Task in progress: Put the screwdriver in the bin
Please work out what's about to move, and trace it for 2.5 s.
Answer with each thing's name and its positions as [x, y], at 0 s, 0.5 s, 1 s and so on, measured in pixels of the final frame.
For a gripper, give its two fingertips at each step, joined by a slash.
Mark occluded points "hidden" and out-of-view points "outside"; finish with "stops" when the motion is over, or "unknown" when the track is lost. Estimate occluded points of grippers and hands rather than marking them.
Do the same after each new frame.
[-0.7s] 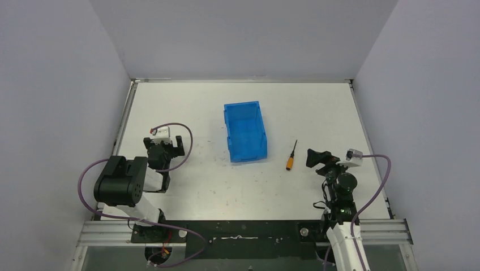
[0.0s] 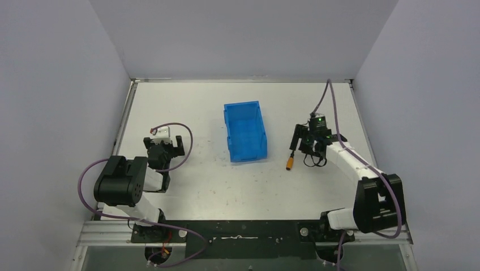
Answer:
orange-handled screwdriver: [292, 155] [293, 145] [275, 117] [250, 107] [247, 129] [246, 138]
right gripper: [291, 149]/[305, 153] [289, 147]/[296, 148] [272, 121]/[278, 121] [248, 111]/[254, 111] [244, 129]/[251, 128] [238, 135]/[253, 133]

